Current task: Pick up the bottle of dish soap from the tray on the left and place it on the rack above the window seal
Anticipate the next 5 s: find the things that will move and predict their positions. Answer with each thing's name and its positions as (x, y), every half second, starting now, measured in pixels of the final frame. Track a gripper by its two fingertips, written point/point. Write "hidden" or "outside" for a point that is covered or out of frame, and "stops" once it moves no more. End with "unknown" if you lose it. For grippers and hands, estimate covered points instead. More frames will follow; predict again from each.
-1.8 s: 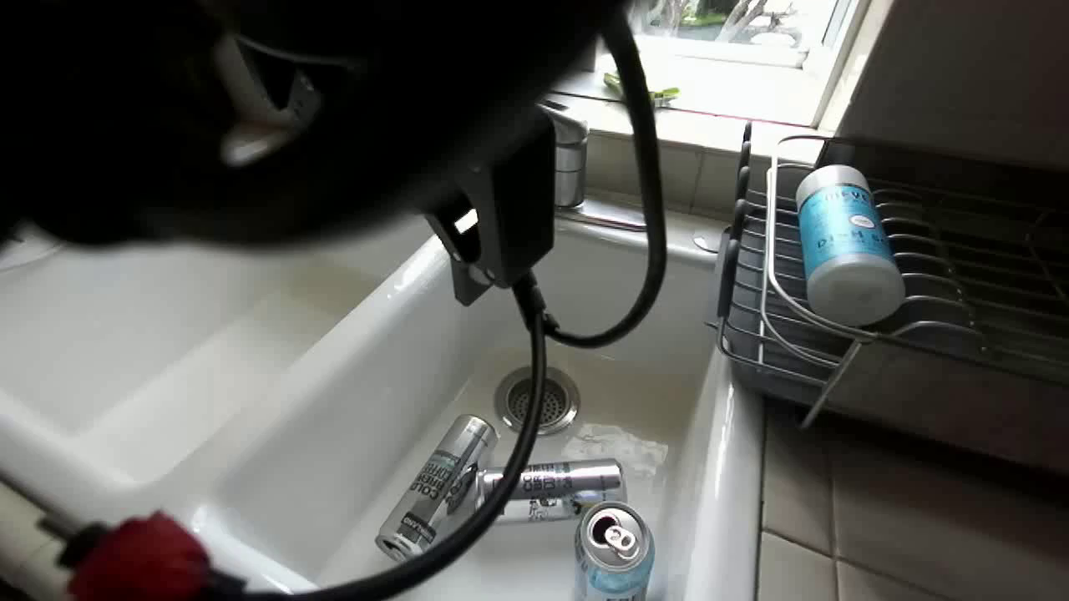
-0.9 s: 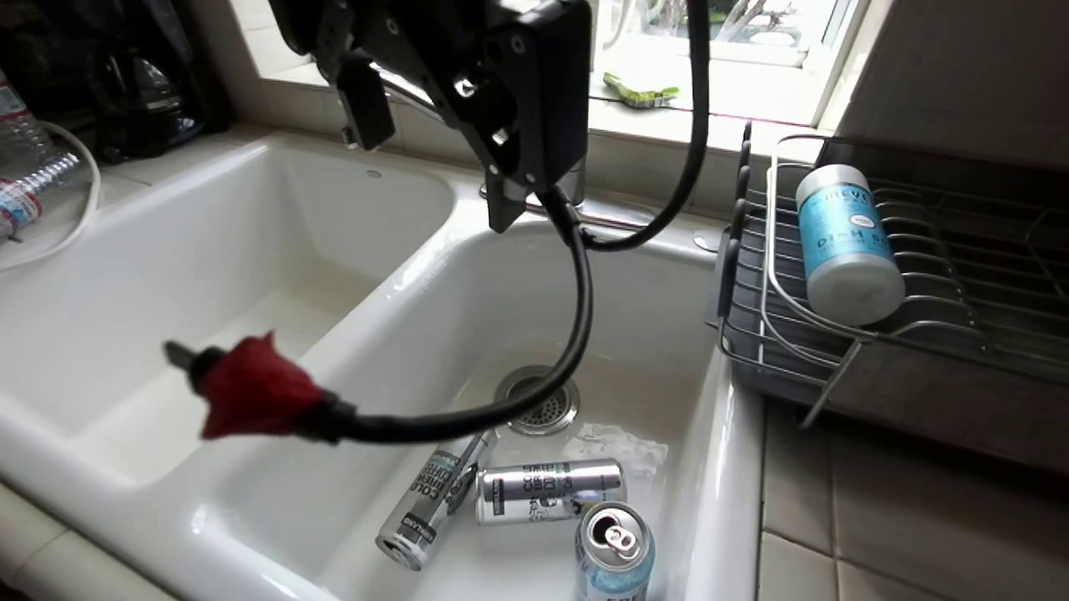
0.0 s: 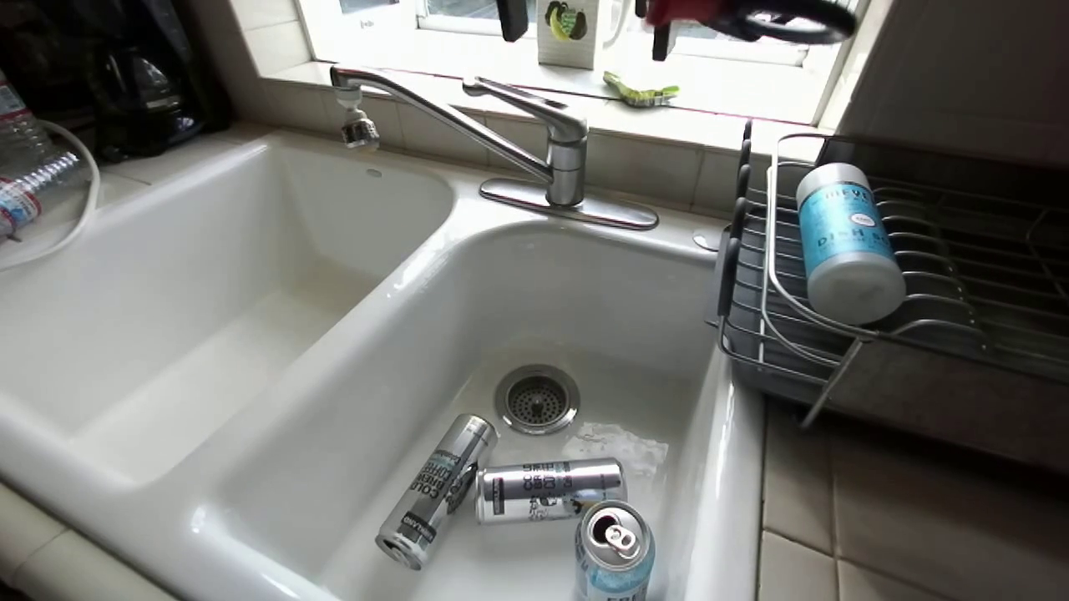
black two-finger gripper: (515, 40)/(658, 58) (588, 34)/(735, 38) (633, 42)/(779, 41) (677, 52)/(821, 46) (720, 62)/(864, 50) (757, 97)/(897, 89) (776, 123)/(908, 122) (790, 147)/(914, 153) (801, 170)/(918, 182) (799, 182)/(913, 196) (798, 194)/(906, 211)

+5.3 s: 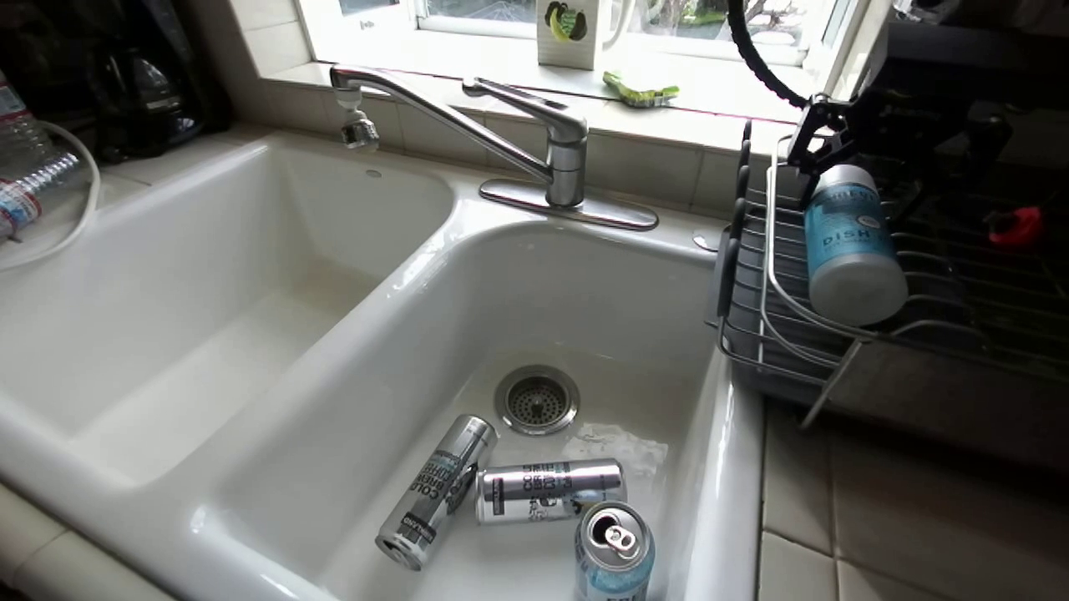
white dish soap bottle with blue label: (853, 245) (869, 239) (882, 217) (859, 142) (763, 58) (674, 27) (640, 14) (632, 5) hidden hidden hidden
black two-finger gripper: (802, 207)/(894, 225) (821, 201)/(905, 212) (833, 180)/(920, 185) (809, 107)/(898, 105) (718, 23)/(802, 16) outside outside outside outside outside outside

